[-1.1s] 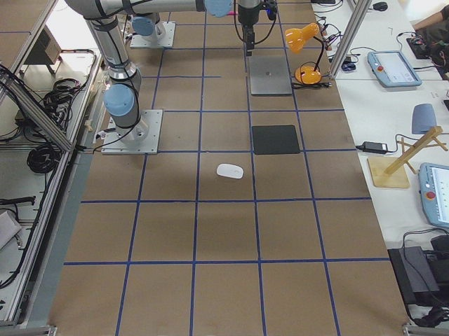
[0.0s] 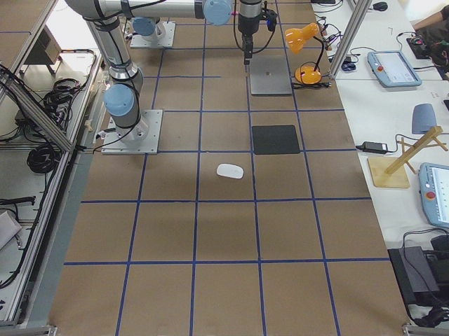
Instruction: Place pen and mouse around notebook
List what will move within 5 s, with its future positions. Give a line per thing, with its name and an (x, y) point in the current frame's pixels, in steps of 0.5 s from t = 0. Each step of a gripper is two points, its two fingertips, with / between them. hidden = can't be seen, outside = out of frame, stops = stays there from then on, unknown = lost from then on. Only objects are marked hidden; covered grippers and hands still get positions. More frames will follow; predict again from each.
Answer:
white computer mouse: (230, 171) (230, 171) (230, 171) (230, 171) (231, 171) (231, 171) (246, 158) (270, 135) (274, 134) stops
pink pen: hidden (231, 13) (231, 13) (231, 13) (231, 13) (231, 13) (236, 14) (244, 15) (242, 32) (238, 51) (235, 66)
right gripper: (247, 65)/(247, 61) (245, 115)/(245, 110) (240, 150)/(240, 143) (231, 174)/(233, 164) (230, 177)/(232, 167) (231, 178)/(232, 167) (245, 164)/(247, 154) (271, 141)/(271, 132) (275, 140)/(275, 130) stops
left gripper: outside outside outside (240, 13)/(240, 10) (240, 14)/(240, 11) (239, 14)/(239, 12) (244, 15)/(244, 12) (252, 15)/(251, 13) (249, 30)/(247, 28) (244, 47)/(241, 46) (241, 60)/(237, 59)

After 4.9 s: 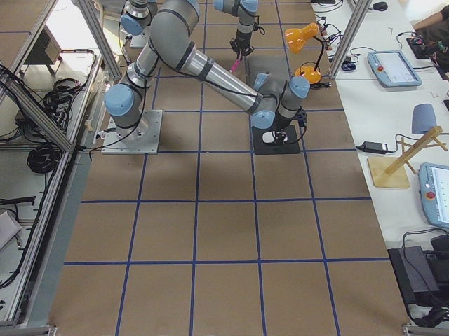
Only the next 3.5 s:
pink pen: (236, 64) (232, 70) (229, 75) stops
right gripper: (276, 144)/(276, 133) (275, 128)/(276, 118) (274, 112)/(275, 103) (267, 90)/(268, 82) (257, 65)/(258, 59) (252, 52)/(252, 47) (253, 54)/(253, 50) (254, 57)/(254, 52)

